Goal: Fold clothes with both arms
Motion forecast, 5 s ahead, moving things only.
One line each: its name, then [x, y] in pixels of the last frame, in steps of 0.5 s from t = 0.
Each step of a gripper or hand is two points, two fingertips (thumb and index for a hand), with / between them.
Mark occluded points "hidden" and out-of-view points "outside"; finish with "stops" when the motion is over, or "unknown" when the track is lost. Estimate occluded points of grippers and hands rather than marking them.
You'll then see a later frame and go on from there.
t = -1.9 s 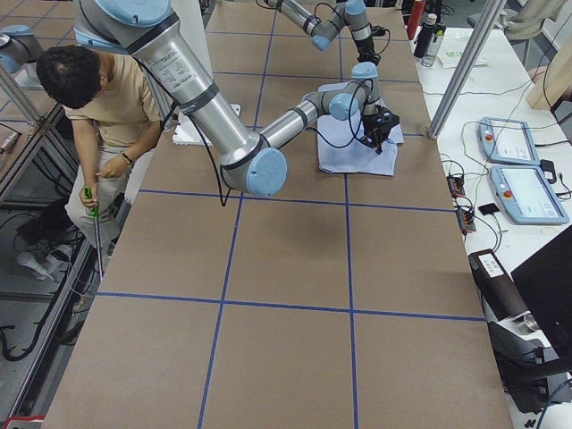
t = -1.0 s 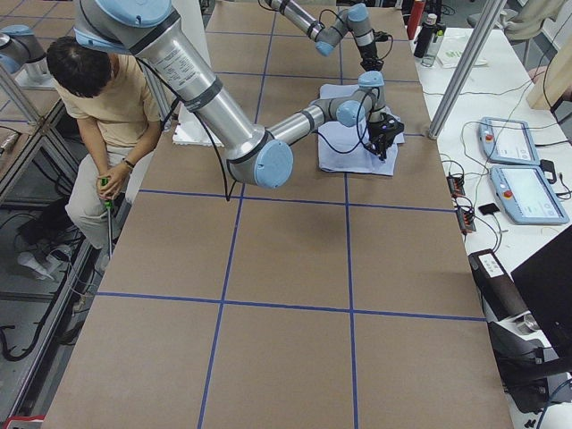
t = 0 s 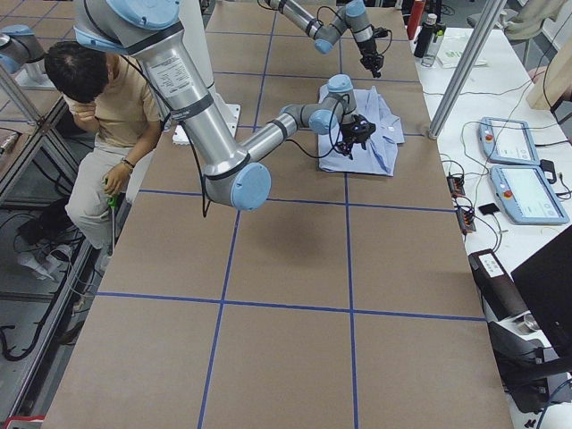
light blue shirt: [358, 131] [358, 131] [358, 131] [356, 132] [344, 134] [333, 137] [317, 139] [288, 143] [283, 144] stops
green-handled reacher tool: [113, 234] [113, 235] [113, 235] [113, 236] [113, 236] [113, 236] [114, 236] [114, 237] [115, 237] [108, 242] [96, 253]
hand on the left: [89, 103]/[80, 101] [90, 103]/[80, 101] [91, 104]/[81, 101] [93, 112]/[84, 109] [99, 140]/[93, 142] [106, 168]/[103, 175] [111, 190]/[110, 200] [112, 189]/[113, 199] [114, 191]/[114, 201] [112, 192]/[112, 204] [109, 193]/[107, 205]
hand on the right: [105, 181]/[105, 193] [105, 181]/[105, 194] [105, 181]/[105, 194] [105, 182]/[105, 195] [105, 182]/[105, 195] [105, 182]/[105, 195] [105, 181]/[105, 195] [104, 178]/[106, 191] [107, 178]/[109, 190] [110, 180]/[113, 192] [115, 185]/[119, 196]
robot's left gripper: [376, 78]/[379, 78] [374, 77]/[378, 77] [373, 77]/[376, 77] [373, 77]/[376, 77] [372, 76]/[375, 76] [371, 75]/[374, 75] [367, 75]/[370, 74] [351, 78]/[356, 77] [321, 73]/[328, 72] [304, 87]/[312, 87] [302, 96]/[310, 98]
robot's right gripper: [364, 150]/[352, 159] [332, 157]/[320, 167] [327, 163]/[315, 171] [327, 164]/[318, 171] [325, 165]/[324, 166] [311, 155]/[311, 156] [258, 152]/[257, 152] [224, 140]/[224, 140] [226, 131]/[215, 136] [263, 126]/[244, 136] [274, 130]/[255, 141]

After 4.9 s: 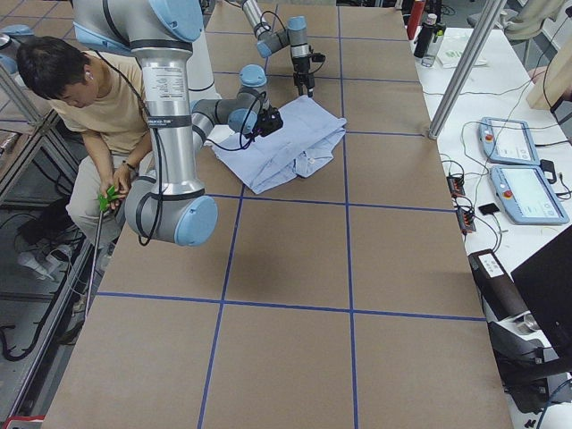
light blue shirt: [281, 144] [281, 144] [281, 144] [281, 144] [287, 141] [303, 135] [319, 129] stops
green-handled reacher tool: [96, 253] [101, 251] [102, 249] [103, 247] [97, 257] [80, 284] [63, 311] [61, 316] stops
hand on the left: [108, 193]/[106, 205] [114, 194]/[110, 205] [114, 195]/[109, 205] [113, 196]/[107, 205] [108, 204]/[101, 212] [96, 220]/[89, 228] [85, 236]/[77, 243] [80, 241]/[72, 246] stops
robot's left gripper: [302, 96]/[310, 98] [302, 97]/[310, 99] [301, 98]/[309, 100] [303, 101]/[307, 102] [309, 98]/[309, 98] [341, 94]/[341, 94] [375, 99]/[375, 99] [380, 80]/[385, 84] [362, 61]/[366, 64] [348, 51]/[351, 54] [343, 49]/[346, 52]
robot's right gripper: [273, 130]/[254, 140] [275, 131]/[257, 141] [277, 129]/[258, 140] [279, 128]/[260, 138] [281, 122]/[262, 132] [286, 119]/[266, 129] [288, 119]/[269, 129] [292, 118]/[274, 130] [285, 122]/[274, 137] [275, 126]/[274, 139] [276, 126]/[279, 137]

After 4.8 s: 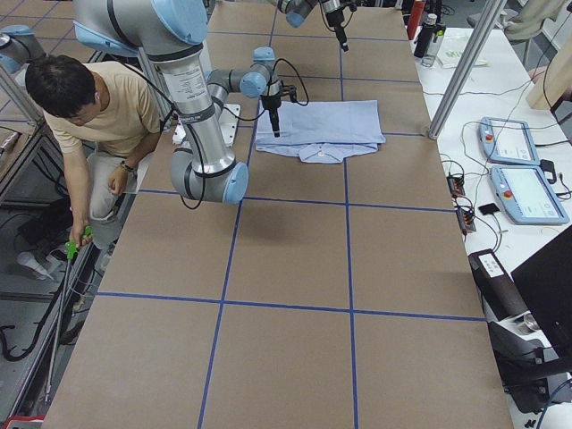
robot's right gripper: [275, 125]/[277, 137] [275, 131]/[279, 140] [273, 137]/[278, 145] [273, 139]/[279, 146] [280, 146]/[287, 153] [278, 153]/[286, 160] [283, 143]/[290, 151] [290, 138]/[297, 146] [300, 145]/[307, 152] [306, 159]/[315, 166] [309, 153]/[317, 161]

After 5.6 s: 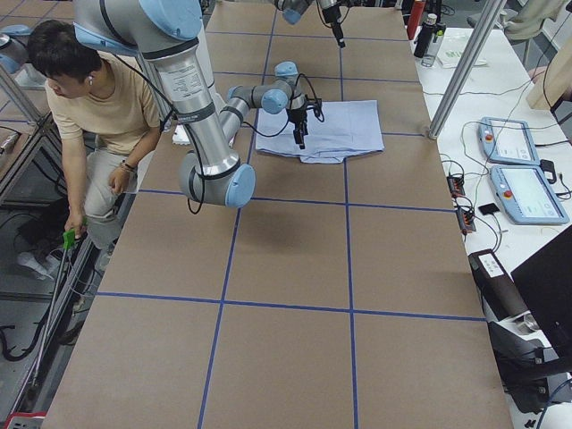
hand on the right: [109, 183]/[113, 194] [108, 183]/[112, 193] [107, 182]/[112, 192] [108, 182]/[112, 192] [108, 182]/[113, 192] [108, 182]/[113, 192] [108, 182]/[113, 192] [106, 173]/[108, 183] [100, 150]/[97, 159] [94, 127]/[86, 135] [89, 115]/[80, 122]
robot's left gripper: [341, 46]/[343, 48] [341, 45]/[343, 48] [341, 45]/[343, 47] [342, 45]/[344, 47] [342, 45]/[344, 47] [341, 44]/[343, 46] [341, 44]/[343, 46] [341, 43]/[343, 45] [330, 50]/[335, 49] [287, 76]/[294, 75] [267, 95]/[274, 95]
robot's right gripper: [306, 136]/[304, 149] [293, 129]/[280, 142] [280, 134]/[264, 145] [273, 139]/[256, 148] [271, 141]/[255, 149] [271, 142]/[256, 151] [272, 143]/[259, 150] [267, 146]/[266, 146] [265, 142]/[265, 142] stops

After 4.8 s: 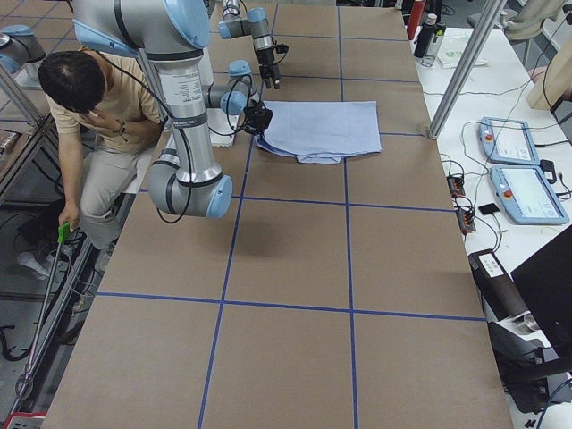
light blue shirt: [320, 130] [320, 130] [320, 130] [320, 130] [319, 128] [318, 125] [324, 125] [330, 125] [339, 123] [345, 123] [349, 126]
green-handled reacher tool: [45, 307] [46, 308] [47, 308] [49, 308] [61, 301] [76, 291] [77, 290] [75, 292] [67, 299] [65, 301] [71, 297]
hand on the right: [90, 113]/[80, 120] [88, 120]/[80, 125] [86, 126]/[81, 131] [102, 168]/[99, 175] [106, 183]/[105, 190] stops
robot's left gripper: [270, 89]/[278, 90] [263, 100]/[270, 102] [260, 105]/[264, 106] [260, 106]/[260, 106] [260, 89]/[260, 89] [283, 72]/[283, 72] [300, 74]/[300, 74] [317, 78]/[317, 78] [343, 76]/[343, 76] [360, 79]/[360, 79] [372, 91]/[373, 91]
robot's right gripper: [263, 139]/[263, 139] [263, 139]/[263, 140] [263, 140]/[262, 140] [262, 140]/[262, 140] [264, 131]/[263, 131] [279, 124]/[279, 124] [302, 121]/[302, 121] [323, 120]/[323, 120] [348, 116]/[347, 116] [361, 122]/[361, 122] [366, 129]/[365, 129]

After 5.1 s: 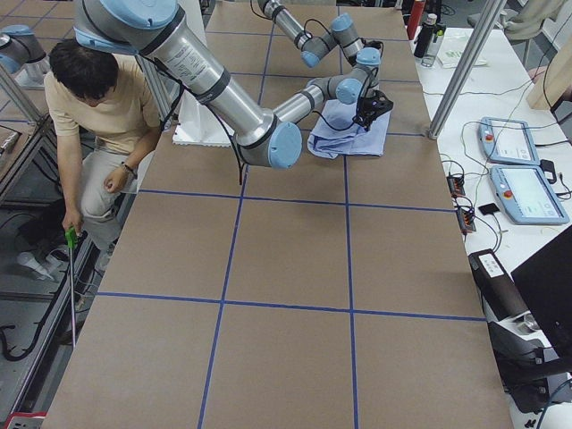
green-handled reacher tool: [72, 297] [72, 297] [72, 297] [73, 296] [73, 295] [73, 295] [73, 294] [73, 295] [75, 292] [84, 284] [89, 279]
hand on the right: [105, 182]/[107, 190] [105, 182]/[107, 190] [105, 182]/[107, 190] [104, 182]/[105, 190] [99, 163]/[97, 170] [94, 137]/[86, 142] [91, 123]/[79, 126] [93, 147]/[85, 150] [95, 166]/[91, 171] [99, 175]/[98, 182] [102, 181]/[103, 189]
robot's left gripper: [374, 93]/[376, 92] [383, 91]/[392, 90] [383, 82]/[394, 81] [370, 69]/[376, 69] [362, 61]/[366, 62] stops
robot's right gripper: [367, 131]/[367, 131] [381, 136]/[375, 141] [386, 127]/[370, 138] [375, 126]/[360, 137] [369, 130]/[356, 143] [364, 139]/[356, 149] [357, 141]/[352, 149] [354, 140]/[349, 148] [351, 144]/[345, 151] [350, 144]/[345, 151] [349, 147]/[349, 147]

